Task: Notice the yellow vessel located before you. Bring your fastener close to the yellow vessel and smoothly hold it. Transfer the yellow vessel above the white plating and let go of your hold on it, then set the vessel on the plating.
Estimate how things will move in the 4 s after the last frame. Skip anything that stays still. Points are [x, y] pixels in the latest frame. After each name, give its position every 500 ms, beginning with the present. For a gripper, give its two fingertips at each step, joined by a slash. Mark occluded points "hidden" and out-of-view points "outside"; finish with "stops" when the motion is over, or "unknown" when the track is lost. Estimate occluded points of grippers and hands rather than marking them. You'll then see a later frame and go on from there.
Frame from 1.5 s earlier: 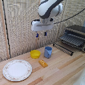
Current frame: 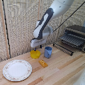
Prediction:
yellow bowl: [35, 54] [35, 54] [35, 54] [33, 51] [31, 45] [26, 42] [19, 47] [16, 55] [17, 65]
gripper: [41, 48]/[36, 50] [40, 51]/[35, 53] [39, 53]/[37, 54] [38, 51]/[38, 52] [36, 44]/[36, 44] [31, 40]/[31, 40] [23, 45]/[23, 45] [20, 54]/[20, 54] [20, 63]/[20, 64]

